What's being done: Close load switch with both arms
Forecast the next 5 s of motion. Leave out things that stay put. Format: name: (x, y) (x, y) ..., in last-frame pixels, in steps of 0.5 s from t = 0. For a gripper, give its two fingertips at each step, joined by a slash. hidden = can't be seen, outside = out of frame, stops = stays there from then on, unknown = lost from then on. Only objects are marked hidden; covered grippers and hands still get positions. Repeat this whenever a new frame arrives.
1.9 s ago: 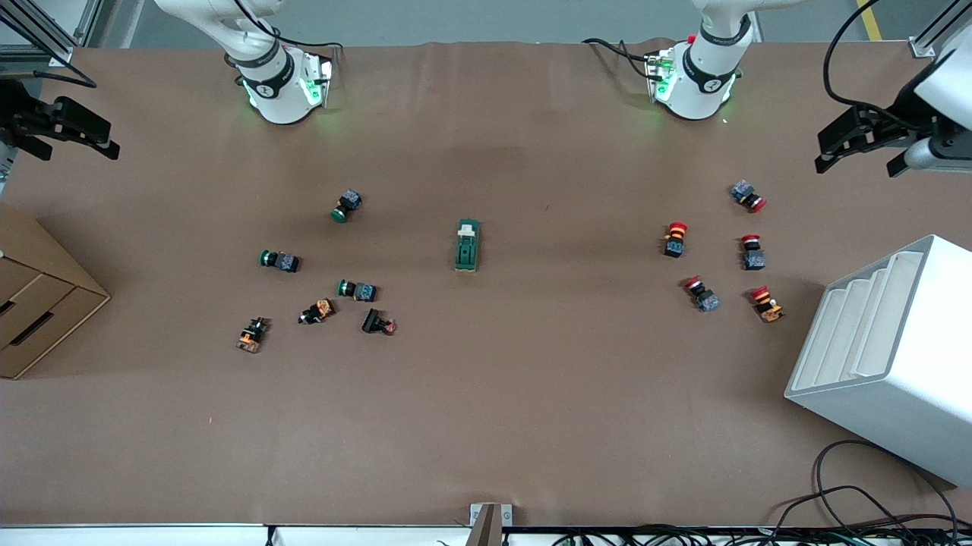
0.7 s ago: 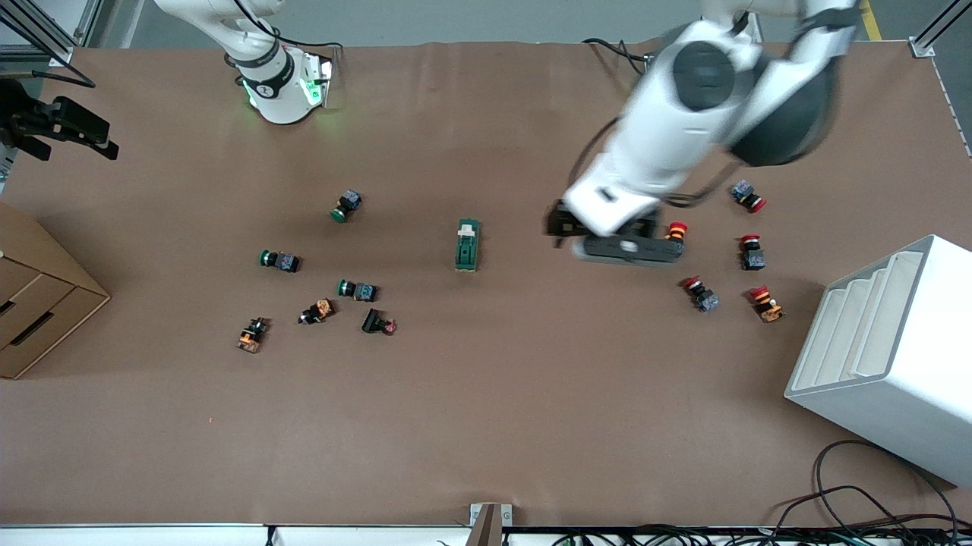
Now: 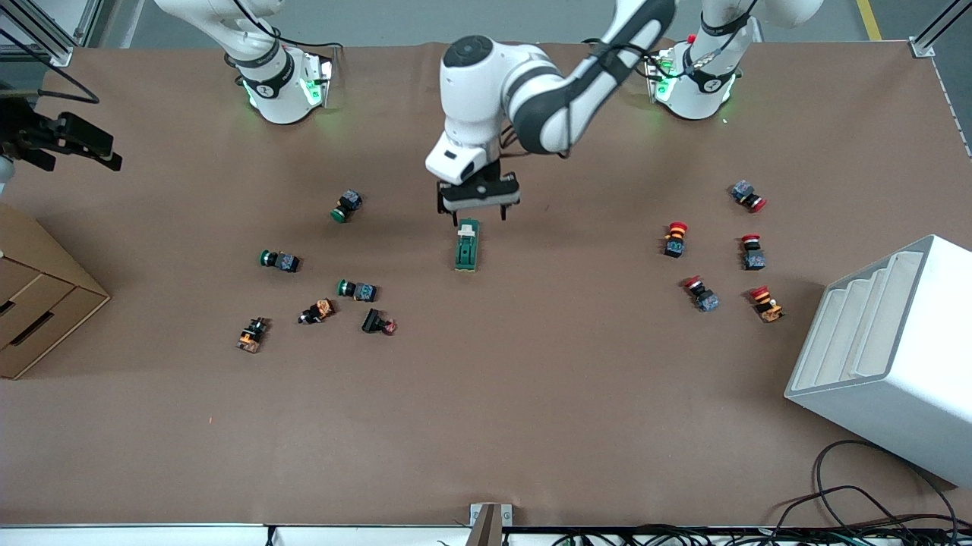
robot's left gripper: (457, 223)/(500, 217) (451, 200)/(490, 194) (450, 197)/(486, 197) (454, 202)/(489, 204) (454, 209)/(489, 213) stops
robot's right gripper: (56, 165)/(118, 165) (75, 196)/(133, 197) (86, 241)/(140, 244) (193, 238)/(240, 257) (309, 241)/(347, 268) (408, 235)/(439, 258) (444, 225)/(476, 243) (456, 226)/(487, 243) (462, 231)/(491, 250) (462, 232)/(490, 253) (463, 253)/(489, 276)

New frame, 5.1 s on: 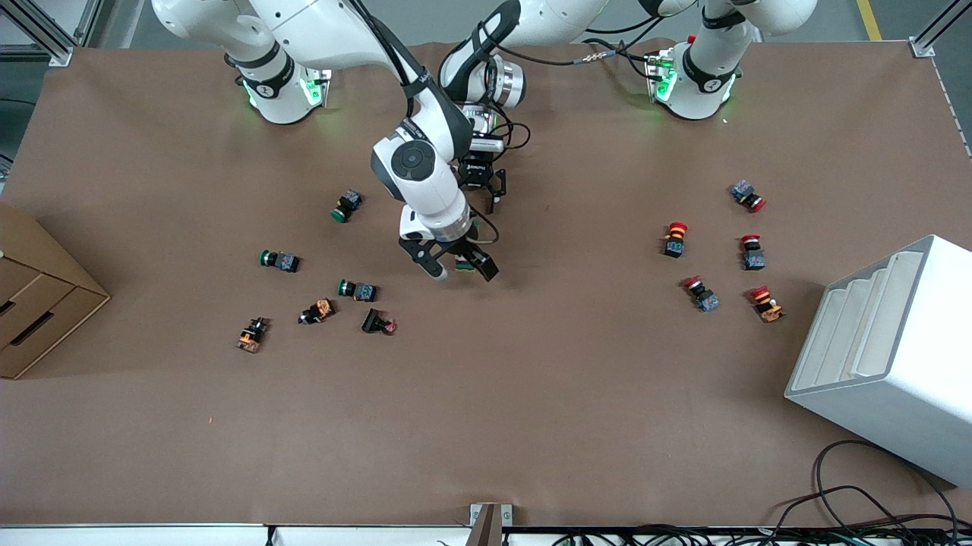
robot's left gripper: (455, 210)/(490, 213) (455, 210)/(490, 213) (455, 210)/(491, 213) (457, 211)/(493, 213) (460, 212)/(496, 212) (452, 204)/(489, 198) (455, 227)/(496, 212) (568, 306)/(613, 276) (747, 340)/(798, 310) (833, 260)/(894, 242) (869, 200)/(936, 190)
robot's right gripper: (464, 254)/(490, 277) (467, 259)/(493, 282) (466, 266)/(492, 289) (447, 280)/(476, 303) (332, 303)/(372, 316) (182, 279)/(233, 280) (101, 247)/(158, 251) (72, 247)/(128, 249) (76, 249)/(132, 249) (57, 240)/(116, 240) (54, 225)/(114, 228)

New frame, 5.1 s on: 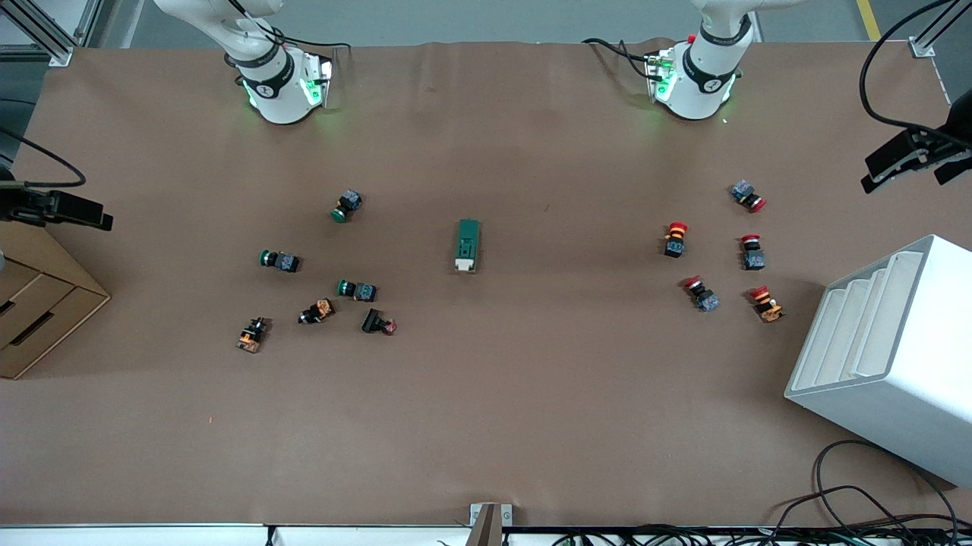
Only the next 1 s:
robot's left gripper: (868, 188)/(936, 179) (852, 152)/(921, 145) (828, 149)/(893, 146)
robot's right gripper: (47, 220)/(108, 223) (43, 197)/(104, 201) (41, 173)/(105, 176)

